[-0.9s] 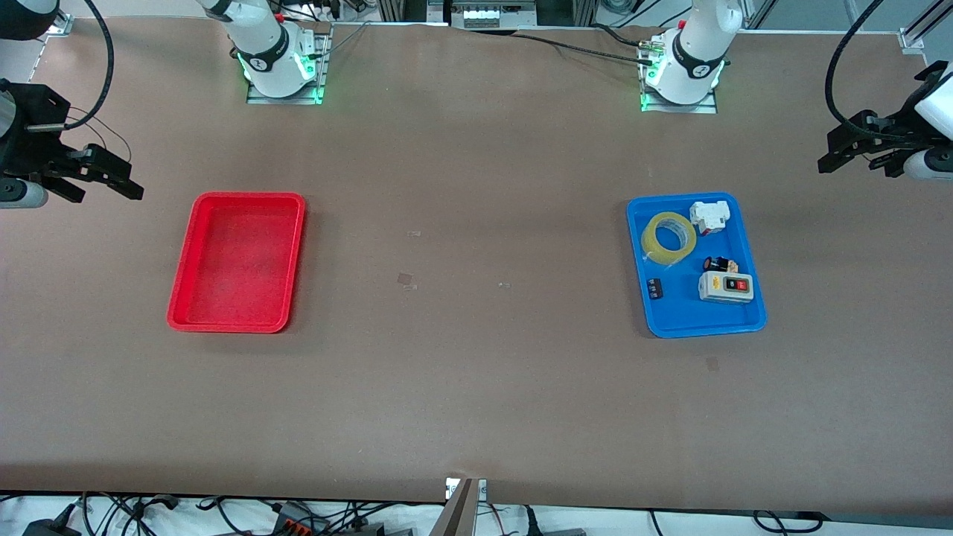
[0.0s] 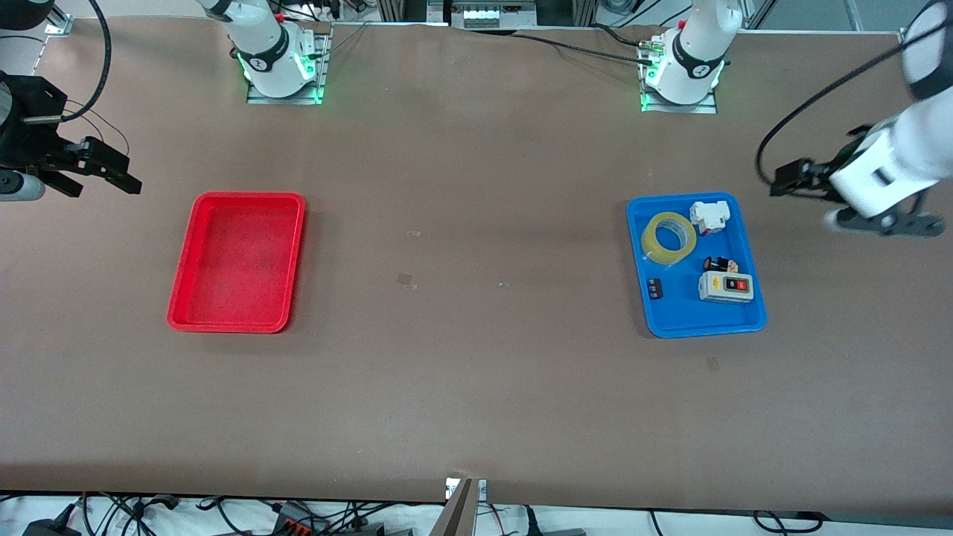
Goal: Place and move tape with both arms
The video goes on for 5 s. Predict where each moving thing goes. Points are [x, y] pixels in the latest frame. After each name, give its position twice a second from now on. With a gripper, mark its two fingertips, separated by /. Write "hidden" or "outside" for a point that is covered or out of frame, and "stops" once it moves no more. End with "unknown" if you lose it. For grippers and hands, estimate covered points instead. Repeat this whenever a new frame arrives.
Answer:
yellow tape roll: [669, 238] [669, 238] [669, 238] [670, 243] [581, 252] [478, 258] [454, 259] stops
robot's left gripper: [779, 188]/[836, 193] [695, 225]/[739, 232] [668, 239]/[705, 242] [687, 241]/[696, 241] [612, 249]/[621, 247] [479, 251]/[486, 248] [492, 272]/[528, 254] [623, 270]/[666, 252] [724, 197]/[776, 194] [801, 166]/[866, 176] [806, 169]/[871, 179]
robot's right gripper: [76, 188]/[132, 187] [77, 188]/[132, 186] [77, 188]/[133, 186] [77, 188]/[133, 186] [77, 188]/[133, 186] [76, 187]/[132, 186] [78, 188]/[133, 186] [80, 189]/[135, 188] [193, 233]/[242, 222] [348, 254]/[392, 243] [412, 263]/[451, 257]

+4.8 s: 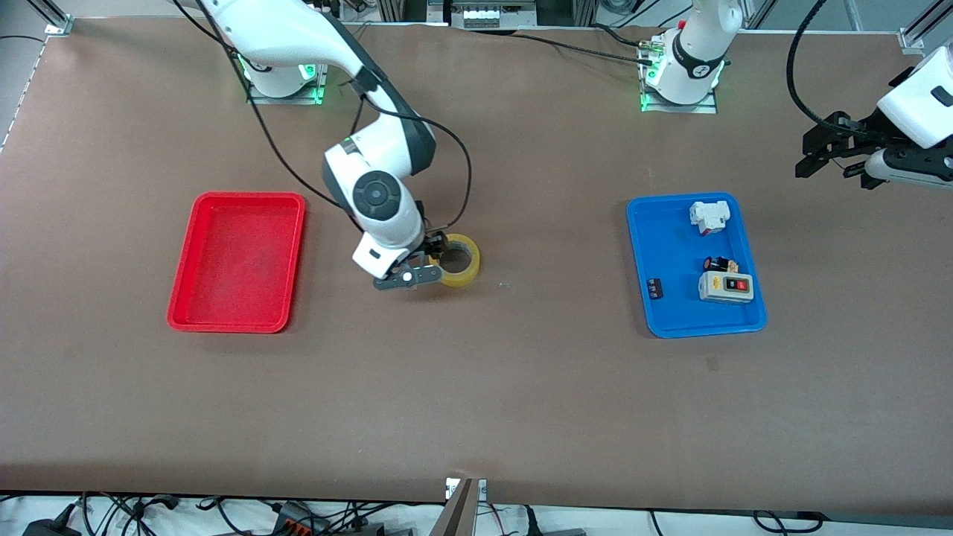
yellow tape roll: [454, 259] [454, 263] [454, 266] [385, 268] [267, 269] [238, 267] stops
robot's right gripper: [398, 263]/[439, 257] [419, 261]/[457, 256] [433, 262]/[442, 262] [367, 284]/[376, 284] [217, 269]/[226, 270] [215, 262]/[226, 263] [146, 236]/[190, 239] [59, 214]/[115, 217] [58, 237]/[116, 238] [80, 216]/[135, 217] [81, 198]/[136, 199]

